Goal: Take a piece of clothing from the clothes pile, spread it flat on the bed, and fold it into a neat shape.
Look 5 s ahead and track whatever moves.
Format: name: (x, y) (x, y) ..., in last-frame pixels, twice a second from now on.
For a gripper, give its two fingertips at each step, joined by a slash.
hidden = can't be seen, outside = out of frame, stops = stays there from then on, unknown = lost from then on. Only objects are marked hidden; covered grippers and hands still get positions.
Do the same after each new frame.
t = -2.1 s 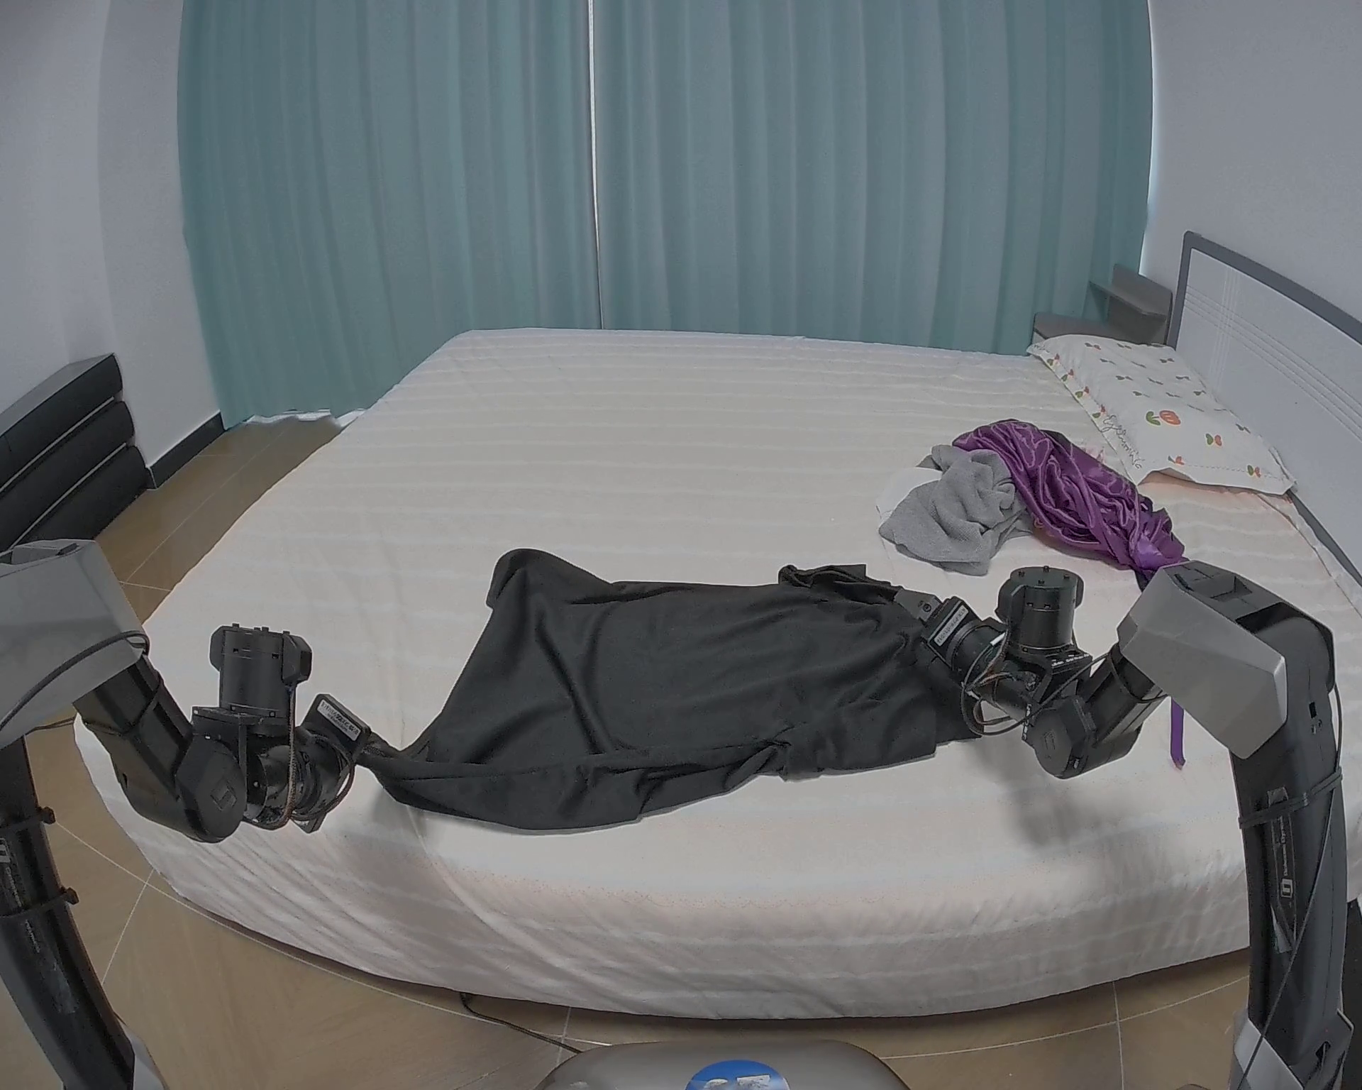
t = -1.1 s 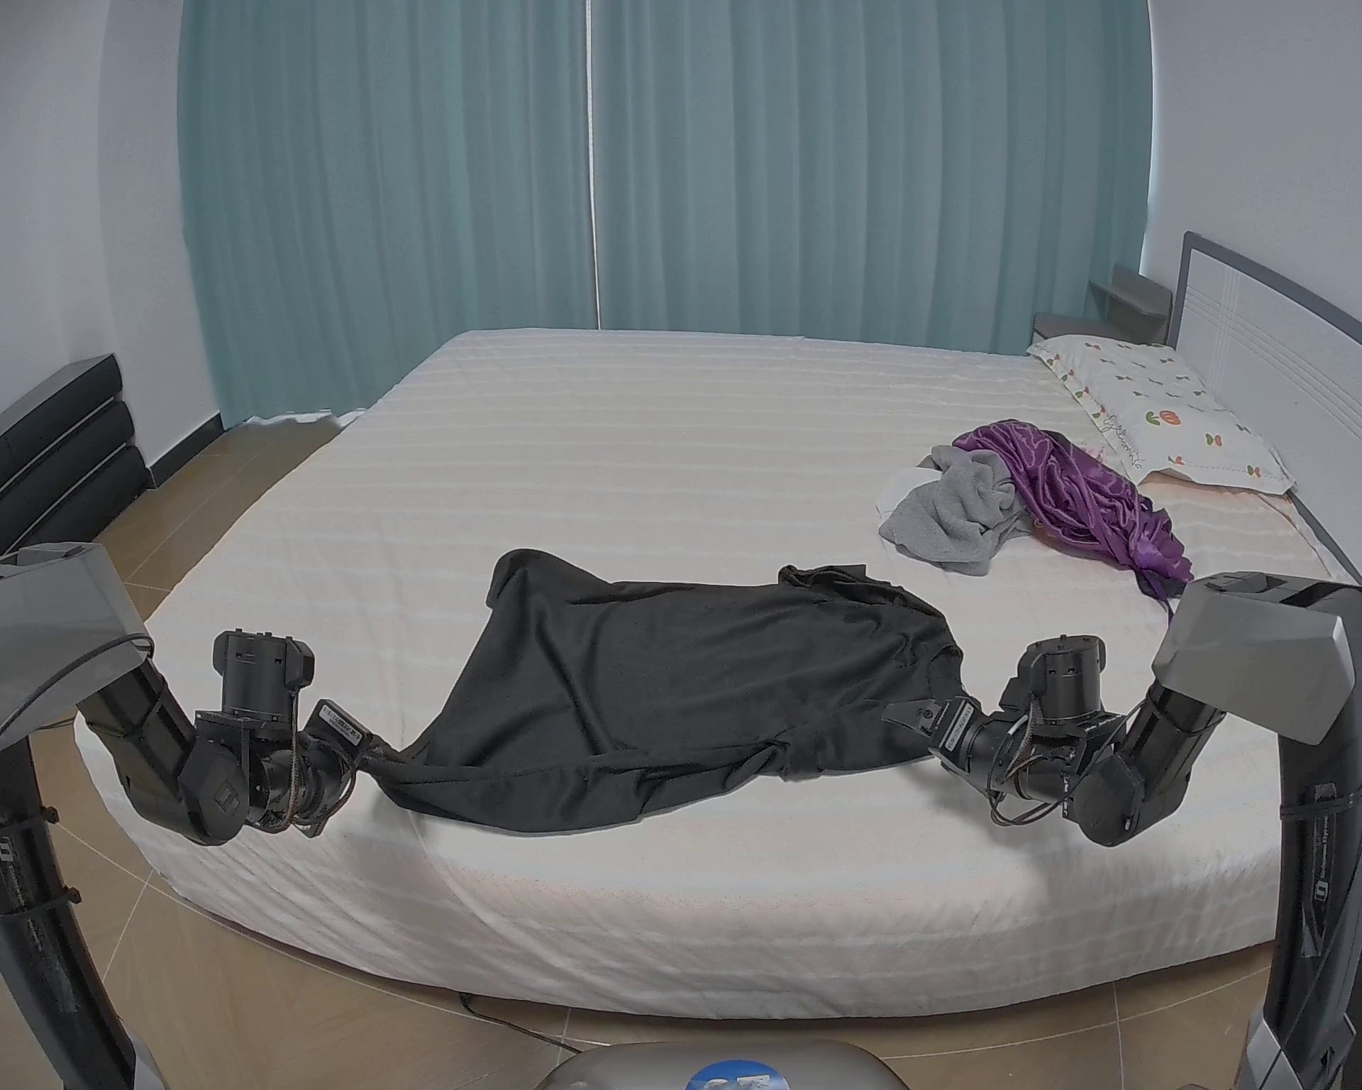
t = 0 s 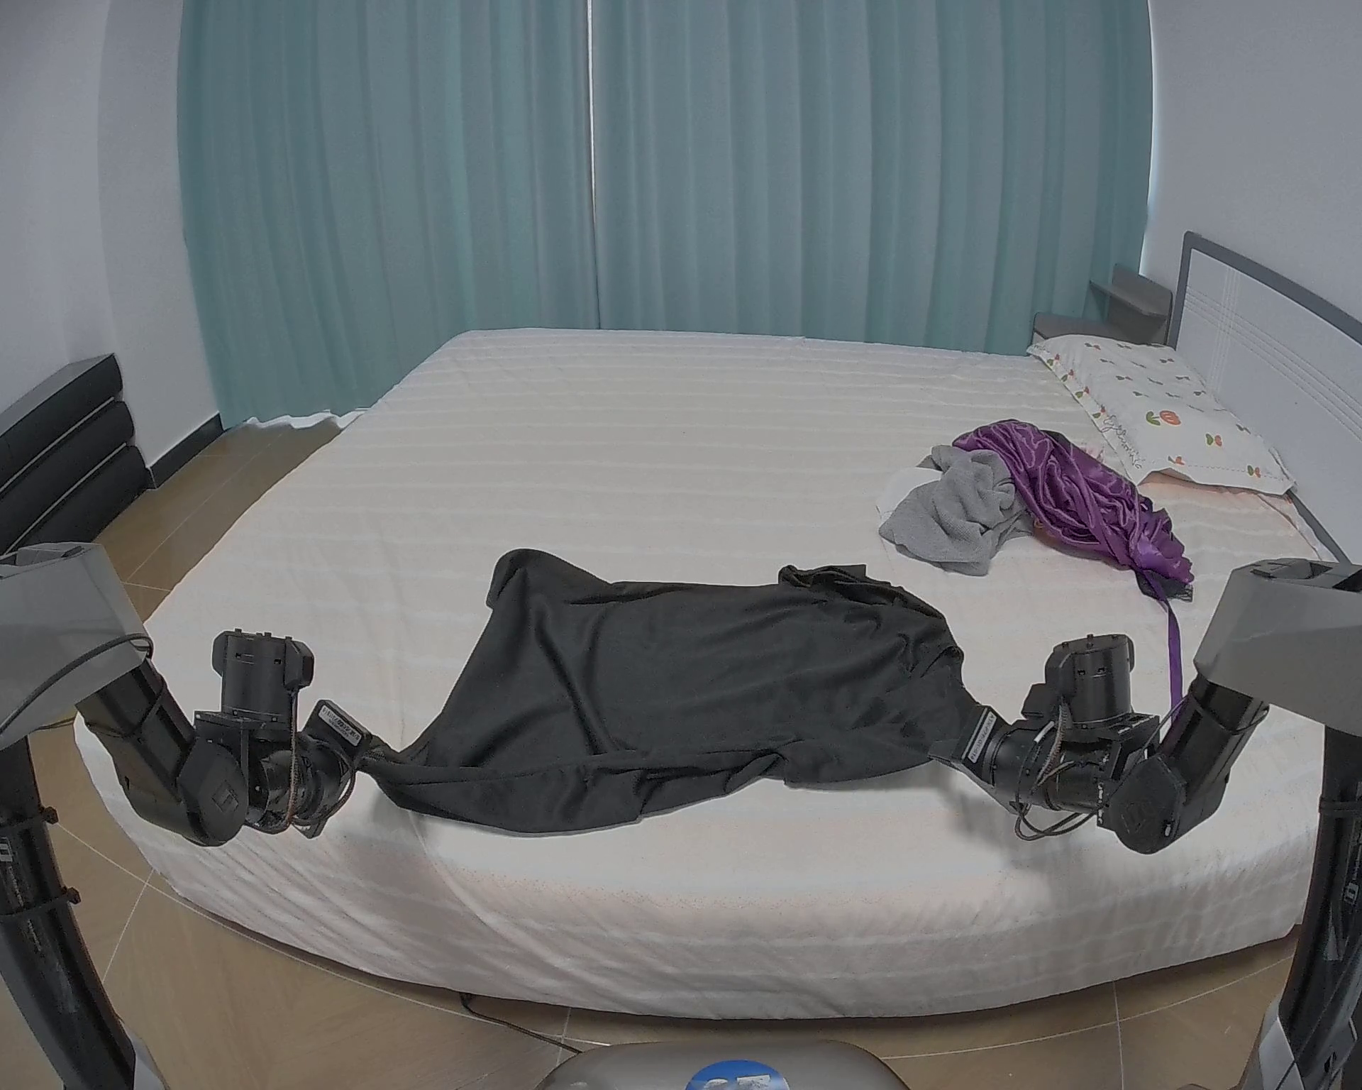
black T-shirt: (677, 692) (689, 700) (702, 713) (711, 731) (713, 734) (713, 734) (708, 721) (704, 707) stops
robot's right gripper: (935, 751)/(938, 753) (977, 771)/(980, 774) (1010, 820)/(1013, 823) (977, 823)/(1023, 855) (967, 753)/(1025, 799) (975, 740)/(990, 752) (989, 637)/(992, 641) (977, 620)/(982, 627) (964, 628)/(1009, 682) (964, 758)/(1013, 806) (934, 803)/(986, 842)

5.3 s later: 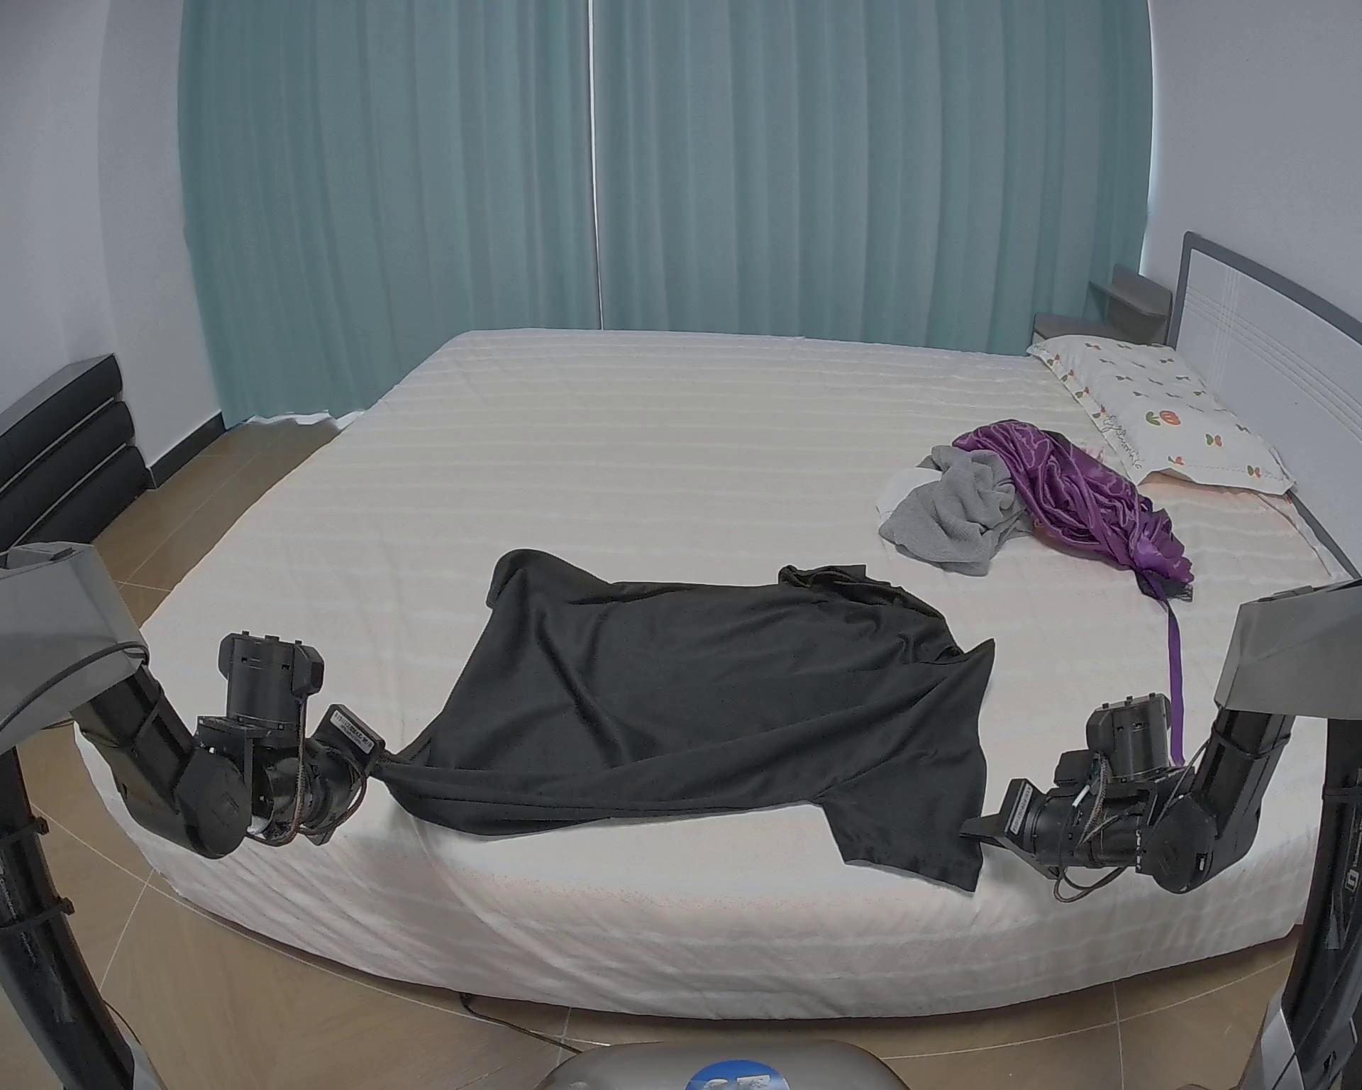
black T-shirt: (704, 709) (709, 717) (707, 722) (707, 728) (707, 739) (707, 748) (726, 750) (755, 752) (761, 779) stops
robot's left gripper: (368, 767)/(371, 762) (368, 767)/(371, 762) (371, 769)/(374, 765) (353, 807)/(403, 727) (347, 787)/(394, 704) (347, 788)/(395, 705) (355, 792)/(402, 708) (357, 794)/(404, 710) (363, 795)/(411, 712) (373, 779)/(423, 696) (443, 696)/(501, 624)
robot's right gripper: (965, 829)/(969, 832) (1010, 847)/(1012, 849) (1015, 854)/(1018, 855) (997, 812)/(1046, 858) (1022, 769)/(1063, 828) (1020, 771)/(1062, 829) (1019, 773)/(1060, 832) (1018, 767)/(1058, 827) stops

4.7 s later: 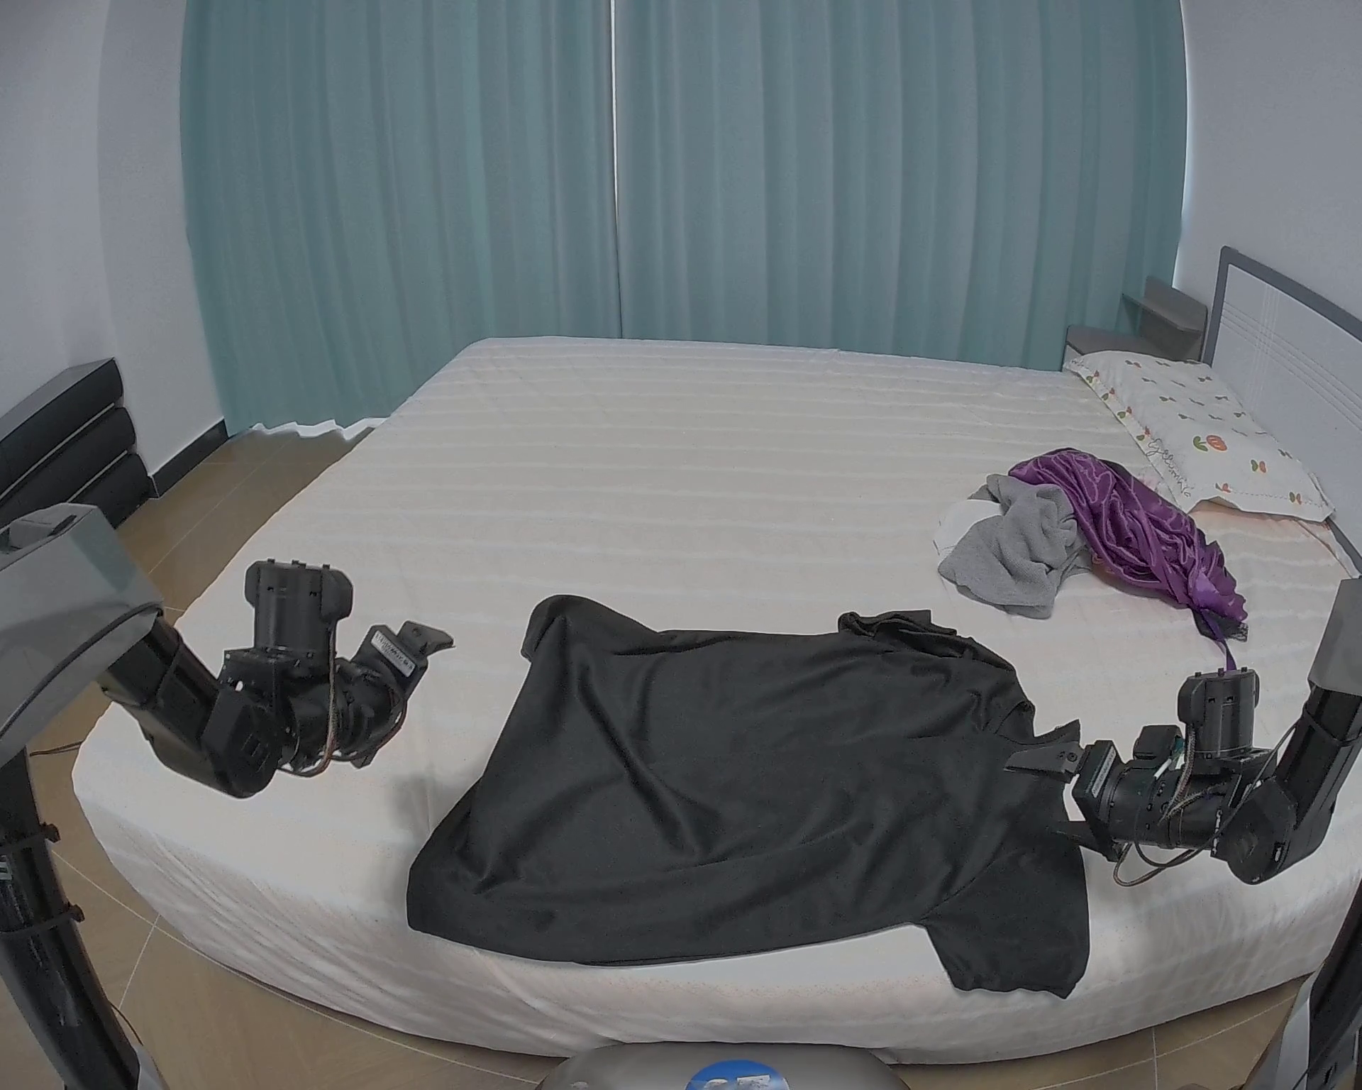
black T-shirt: (762, 790) (762, 790) (741, 790) (730, 815) (730, 824) (730, 824) (727, 820) (725, 816) (723, 807) (722, 792) (721, 777)
robot's left gripper: (397, 723)/(447, 642) (460, 713)/(517, 642) (483, 717)/(543, 647) (466, 697)/(526, 628) (479, 670)/(543, 614) (499, 653)/(517, 640) (478, 626)/(482, 623) (468, 622)/(472, 619) (467, 608)/(471, 605) (467, 566)/(470, 562) (464, 598)/(486, 581)
robot's right gripper: (1011, 765)/(1050, 826) (1007, 768)/(1047, 829) (1008, 771)/(1047, 832) (1003, 773)/(1043, 834) (999, 775)/(1040, 836) (985, 747)/(1027, 806) (938, 633)/(989, 686) (901, 661)/(948, 676) (948, 592)/(952, 594) (985, 507)/(989, 509) (957, 556)/(979, 567)

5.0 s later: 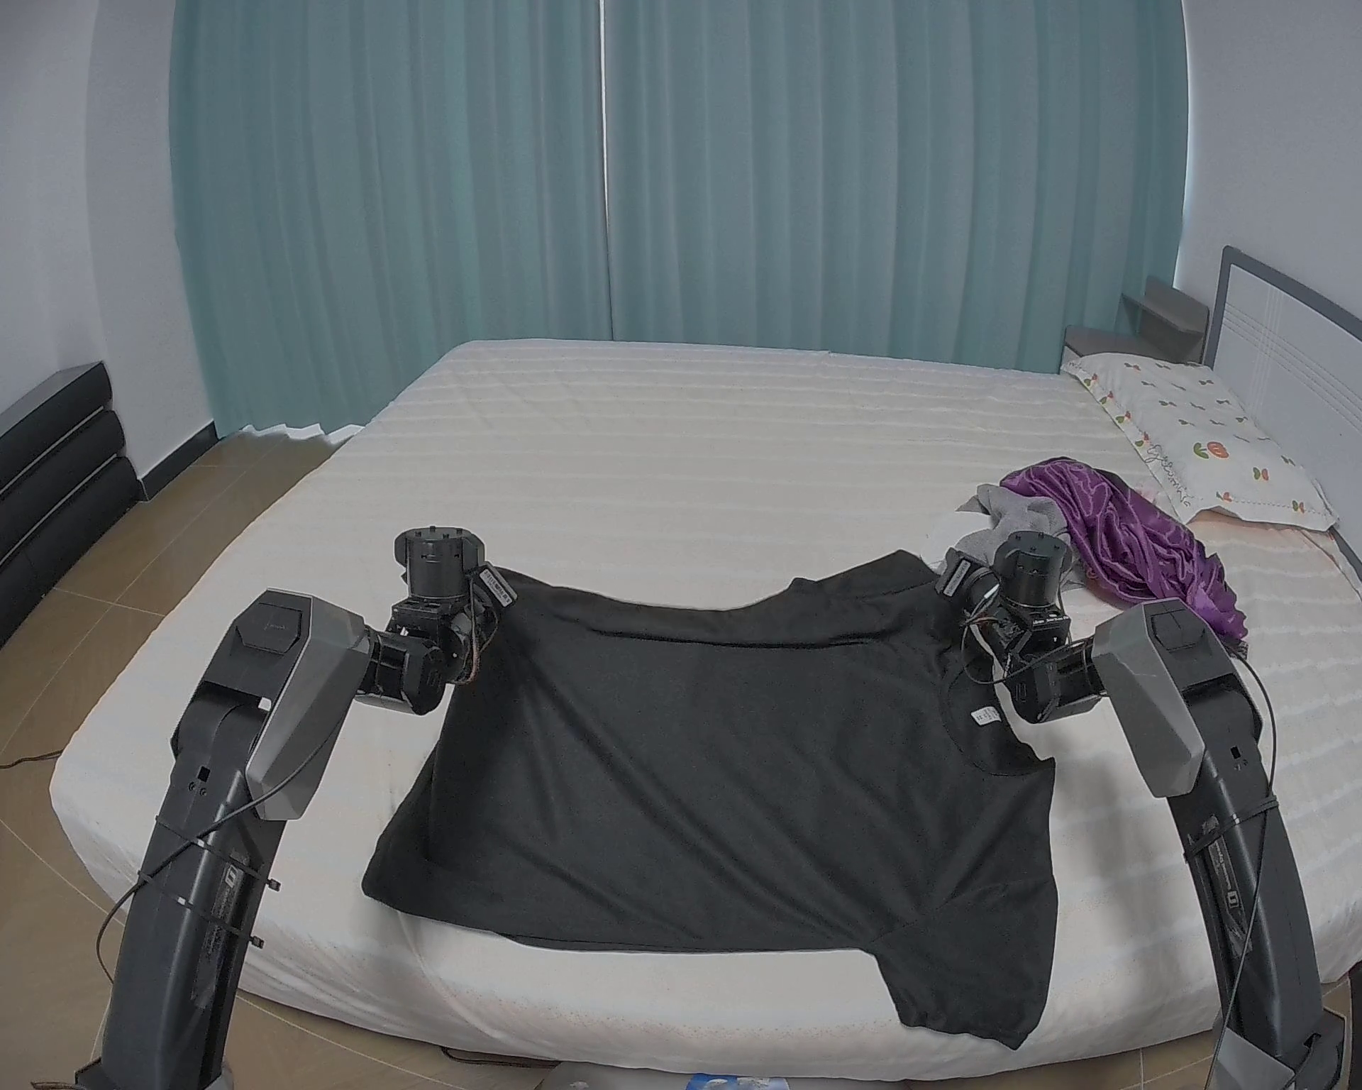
black T-shirt: (721, 777) (721, 778) (721, 779) (721, 779) (722, 770) (723, 749) (721, 737) stops
robot's left gripper: (464, 598)/(486, 581) (429, 630)/(490, 581) (404, 680)/(465, 621) (366, 755)/(428, 683) (357, 813)/(413, 737) (358, 847)/(416, 775) (376, 848)/(433, 785) (398, 821)/(402, 817) (375, 826)/(379, 822) (348, 824)/(352, 821) (356, 774)/(360, 770)
robot's right gripper: (957, 556)/(979, 567) (943, 588)/(1000, 624) (974, 604)/(1026, 648) (1019, 652)/(1064, 708) (1040, 708)/(1076, 776) (1040, 729)/(1076, 796) (1027, 743)/(1065, 809) stops

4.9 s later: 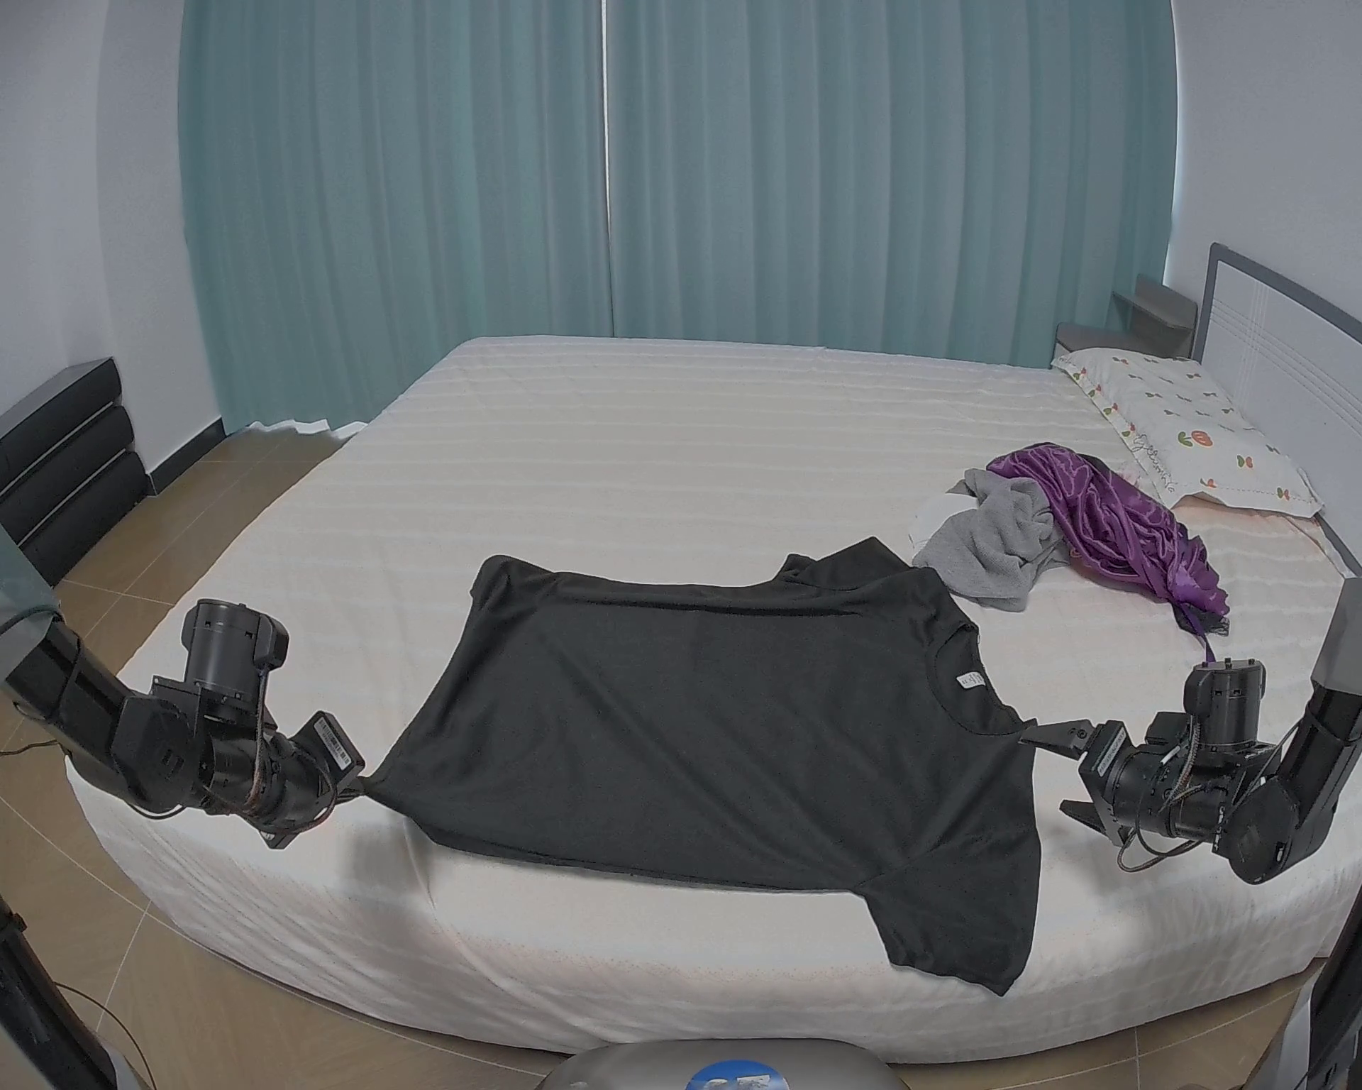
robot's left gripper: (353, 790)/(357, 786) (378, 736)/(382, 732) (401, 755)/(405, 751) (388, 792)/(451, 724) (387, 763)/(443, 692) (397, 755)/(400, 751) (356, 802)/(360, 798) (334, 842)/(338, 839) (335, 849)/(339, 846) (337, 857)/(341, 853) (336, 883)/(340, 880)
robot's right gripper: (1027, 738)/(1064, 805) (1027, 736)/(1064, 803) (1025, 742)/(1062, 807) (1026, 742)/(1063, 808) (1026, 742)/(1063, 809) (1026, 743)/(1063, 809) (1025, 748)/(1064, 813) (1017, 781)/(1063, 836) (990, 829)/(1046, 871) (1029, 863)/(1032, 865) (1069, 864)/(1072, 865)

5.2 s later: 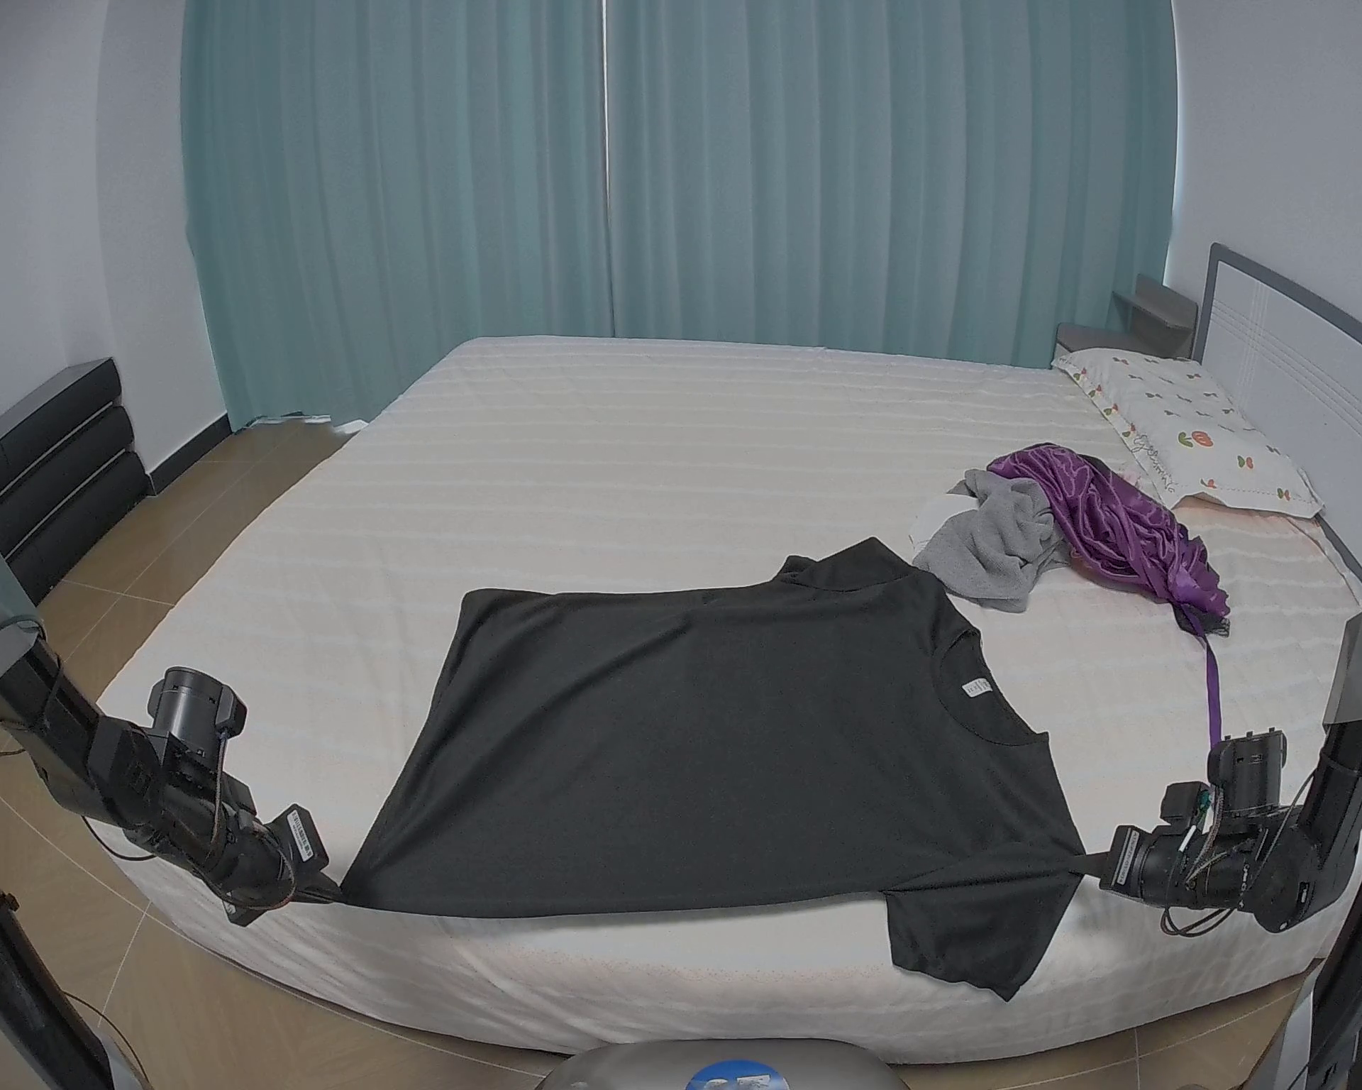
black T-shirt: (721, 756) (723, 764) (721, 768) (720, 771) (722, 771) (723, 771) (753, 773) (753, 775) (728, 777) (727, 799) (726, 822)
robot's left gripper: (333, 894)/(337, 891) (334, 913)/(338, 910) (345, 899)/(349, 896) (311, 915)/(382, 864) (291, 873)/(357, 813) (292, 865)/(355, 800) (295, 865)/(359, 800) (308, 870)/(373, 805) (317, 863)/(380, 794) (318, 856)/(380, 785) (326, 804)/(387, 731)
robot's right gripper: (1076, 865)/(1079, 866) (1082, 866)/(1085, 867) (1065, 875)/(1068, 876) (1036, 854)/(1092, 877) (1055, 791)/(1107, 826) (1054, 790)/(1106, 826) (1051, 795)/(1102, 831) (1045, 798)/(1097, 833) (1044, 800)/(1097, 834) (1036, 807)/(1090, 840) (1036, 804)/(1088, 841)

